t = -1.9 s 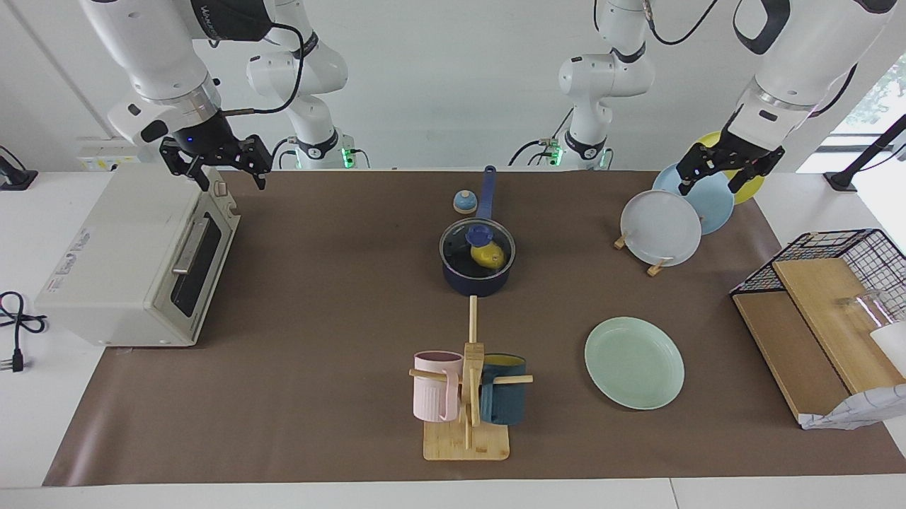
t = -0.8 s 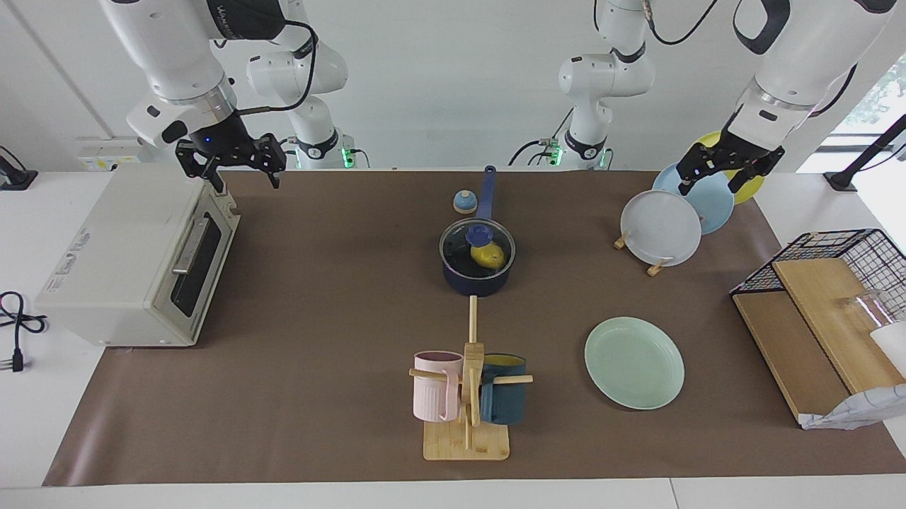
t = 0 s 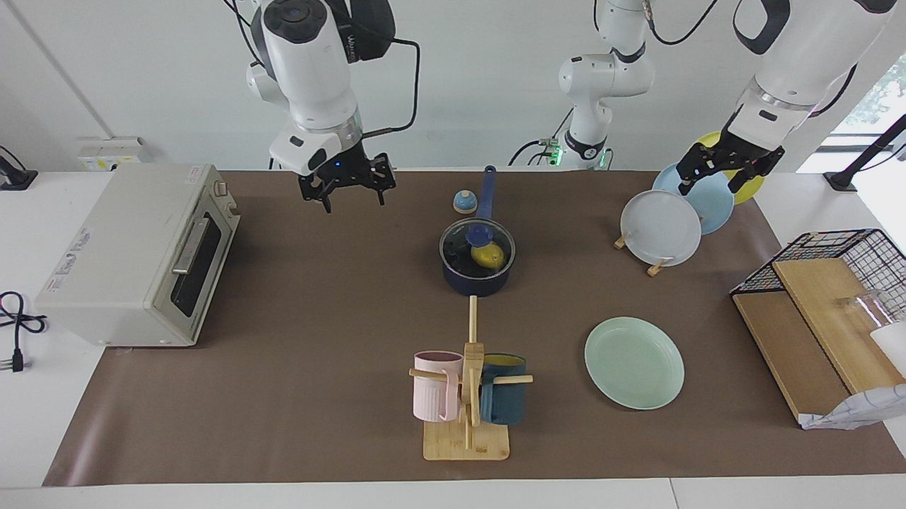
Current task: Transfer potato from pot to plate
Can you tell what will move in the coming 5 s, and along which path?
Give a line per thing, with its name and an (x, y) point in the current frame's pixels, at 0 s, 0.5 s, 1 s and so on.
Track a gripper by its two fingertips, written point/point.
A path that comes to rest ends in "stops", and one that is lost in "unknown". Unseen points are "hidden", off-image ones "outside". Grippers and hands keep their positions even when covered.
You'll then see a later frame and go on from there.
glass lid with blue knob: (477, 247) (477, 247) (477, 247) (477, 247) (477, 247) (477, 247) (477, 247) (477, 247) (478, 246) (450, 253) (373, 278)
robot's left gripper: (687, 192)/(733, 189) (687, 192)/(733, 189) (687, 192)/(733, 189) (687, 192)/(733, 189) (687, 192)/(733, 189) (687, 192)/(733, 189) (687, 192)/(733, 189) (688, 192)/(734, 189) (689, 192)/(735, 188) (680, 193)/(725, 188) (617, 192)/(660, 184)
robot's right gripper: (328, 208)/(376, 202) (400, 215)/(447, 212) (466, 225)/(509, 223) (467, 242)/(507, 238) (462, 245)/(500, 241) (461, 245)/(498, 240) (465, 246)/(493, 242) (467, 247)/(492, 243) (469, 244)/(496, 239) (443, 247)/(472, 242) (361, 274)/(391, 266)

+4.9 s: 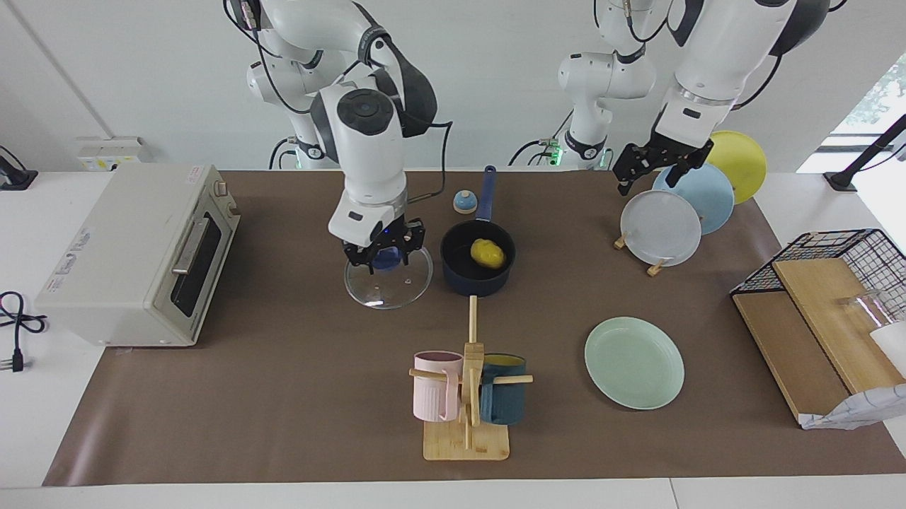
glass lid with blue knob: (388, 274) (307, 295) (288, 307) (282, 306) (282, 305) (278, 311) stops
robot's left gripper: (628, 192)/(673, 185) (571, 185)/(613, 175) (514, 204)/(553, 193) (487, 258)/(518, 242) (475, 266)/(501, 248) (469, 260)/(492, 241) (467, 258)/(489, 238) (467, 261)/(488, 240) (475, 264)/(495, 241) stops
robot's right gripper: (375, 269)/(405, 262) (283, 298)/(315, 286) (268, 310)/(297, 299) (264, 308)/(291, 297) (265, 306)/(293, 295) (263, 312)/(291, 300) (260, 314)/(287, 303) (251, 313)/(291, 297) (239, 296)/(284, 281) (240, 252)/(289, 239) (235, 224)/(285, 214)

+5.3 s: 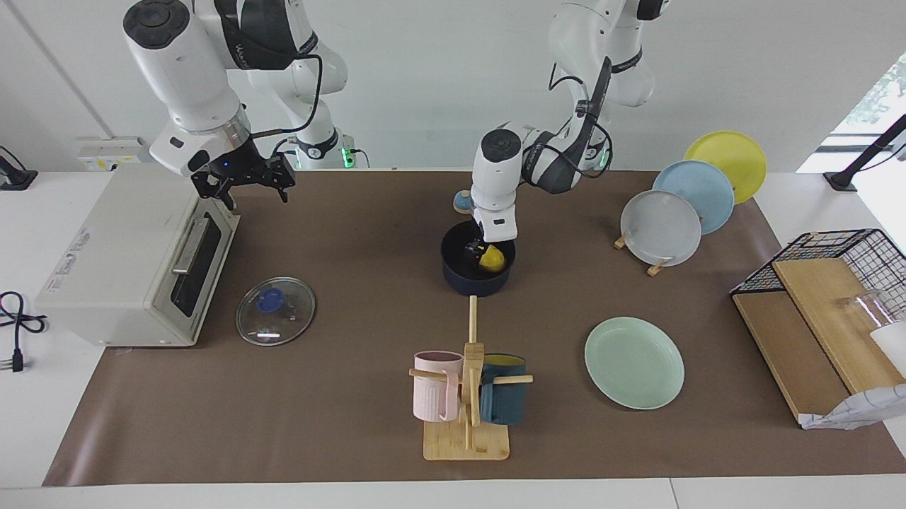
yellow potato: (488, 257) (487, 260) (486, 261) (491, 250) (534, 254) (602, 281) (648, 320) (655, 357) (642, 367) (626, 384) (624, 386)
robot's left gripper: (474, 269)/(493, 246) (478, 268)/(490, 252) (475, 268)/(488, 252) (478, 254)/(493, 238) (523, 257)/(540, 240) (600, 282)/(619, 266) (645, 326)/(664, 311) (644, 362)/(664, 348) (637, 364)/(663, 346) (660, 328)/(695, 310) (698, 262)/(739, 248)

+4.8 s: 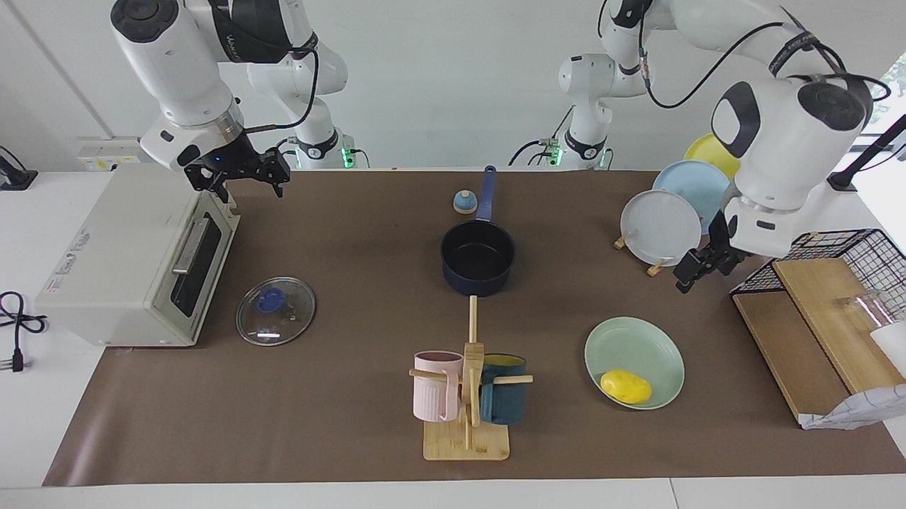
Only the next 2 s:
robot's left gripper: (685, 290)/(723, 273) (713, 206)/(758, 194) (687, 182)/(732, 174) (684, 196)/(729, 191) (673, 193)/(717, 189)

